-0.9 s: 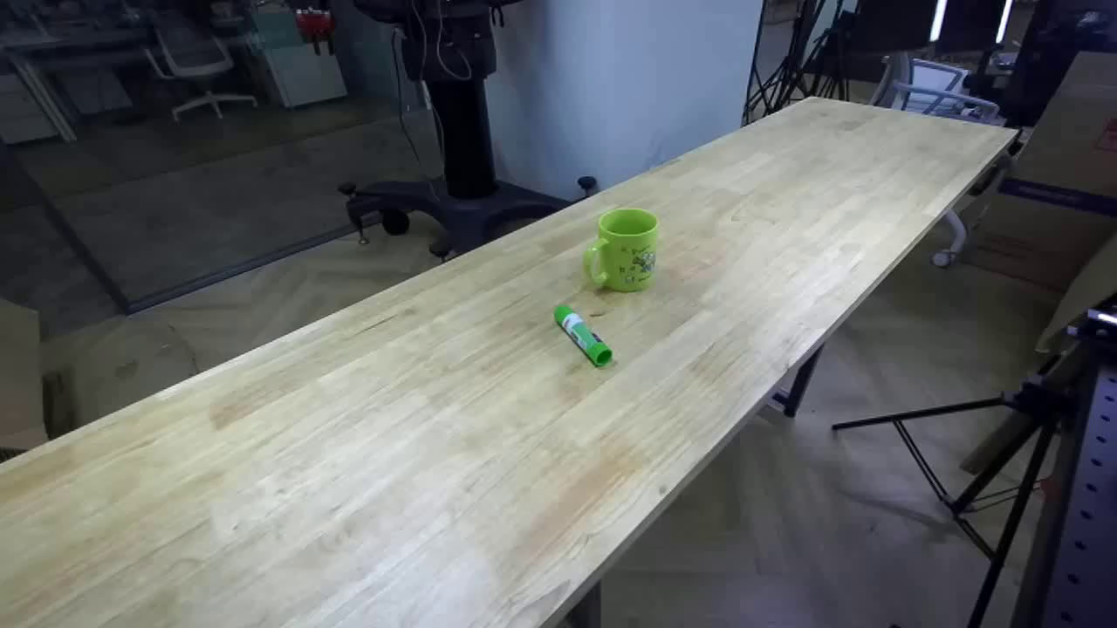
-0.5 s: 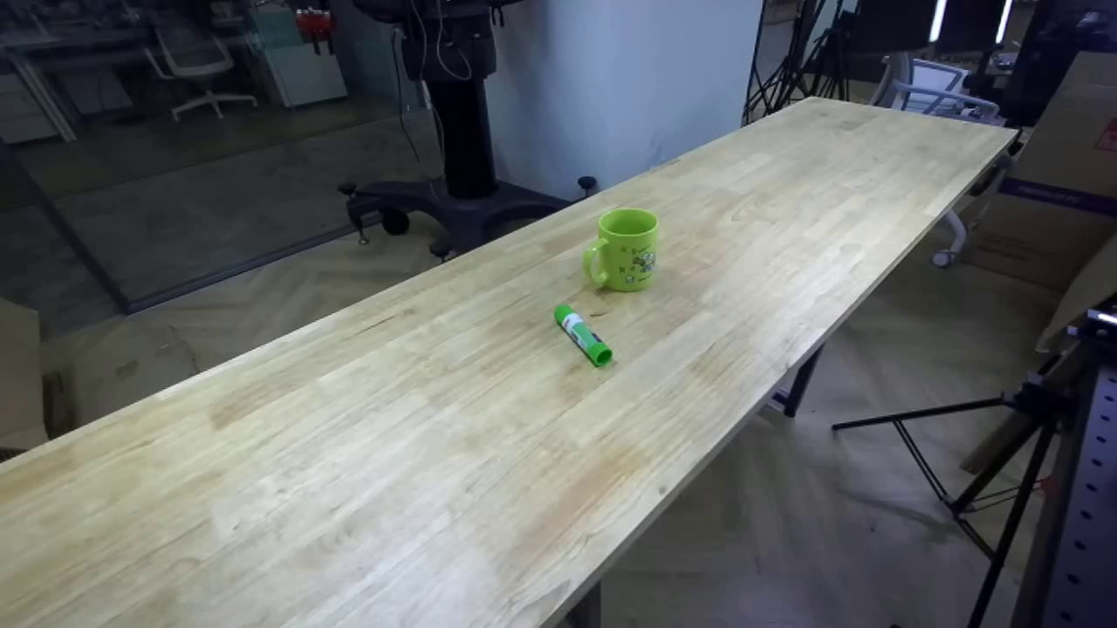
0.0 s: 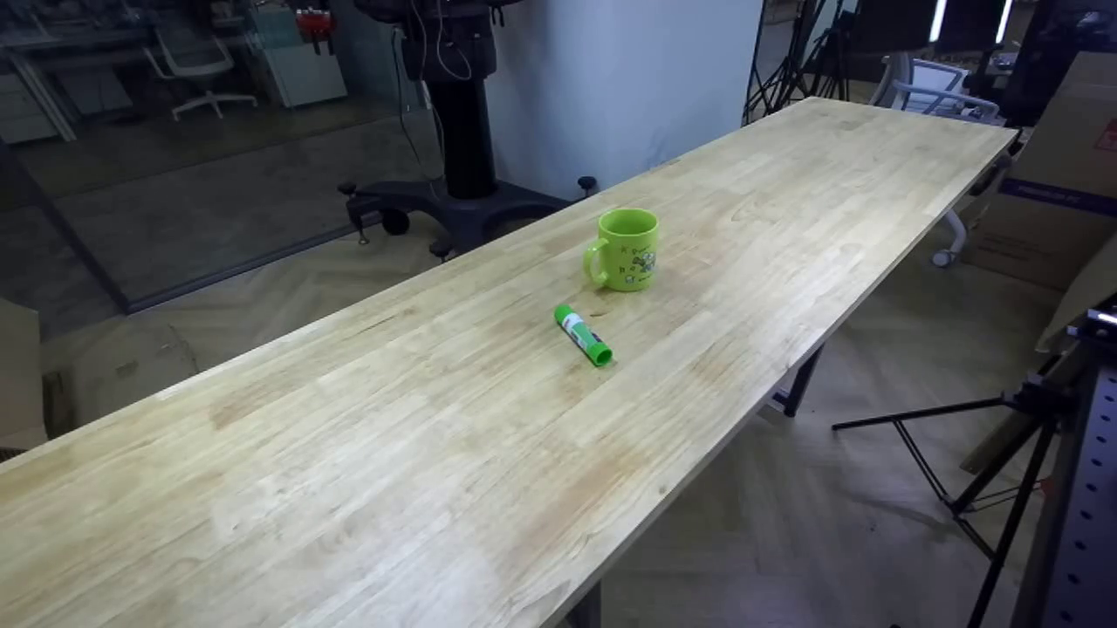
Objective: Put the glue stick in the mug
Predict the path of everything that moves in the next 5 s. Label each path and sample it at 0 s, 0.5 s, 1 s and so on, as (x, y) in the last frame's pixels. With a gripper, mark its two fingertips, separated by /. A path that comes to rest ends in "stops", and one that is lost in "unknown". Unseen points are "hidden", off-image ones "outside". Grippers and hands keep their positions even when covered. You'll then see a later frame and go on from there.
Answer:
gripper: (953, 46)/(886, 46) (818, 41)/(736, 55) (723, 132)/(649, 158) (691, 147)/(614, 166) (635, 187)/(557, 191) (616, 244)/(545, 260) (606, 263)/(537, 281) (611, 298)/(546, 319) (621, 320)/(565, 347) (617, 332)/(584, 350) (605, 333)/(589, 342)

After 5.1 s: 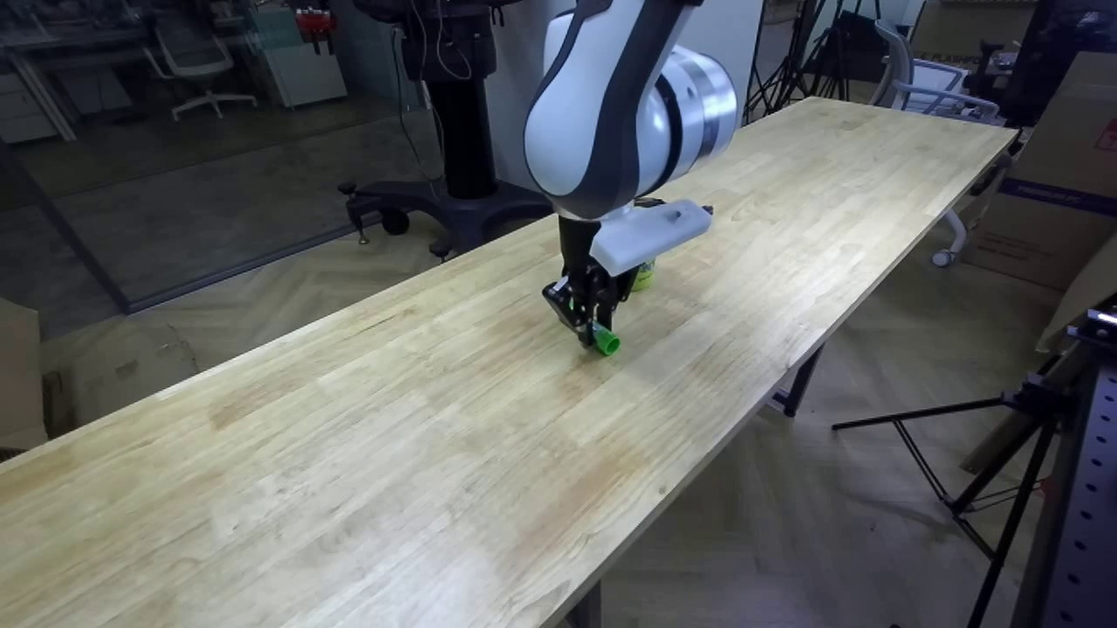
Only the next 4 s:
green glue stick: (592, 326) (617, 255) (640, 194) (651, 176) (654, 140) (635, 159) hidden hidden hidden
gripper: (603, 331)/(588, 340) (614, 269)/(598, 278) (652, 194)/(634, 203) (663, 175)/(645, 184) (662, 140)/(644, 146) (643, 169)/(623, 173) (649, 173)/(630, 177) (663, 174)/(625, 182) (679, 178)/(616, 192)

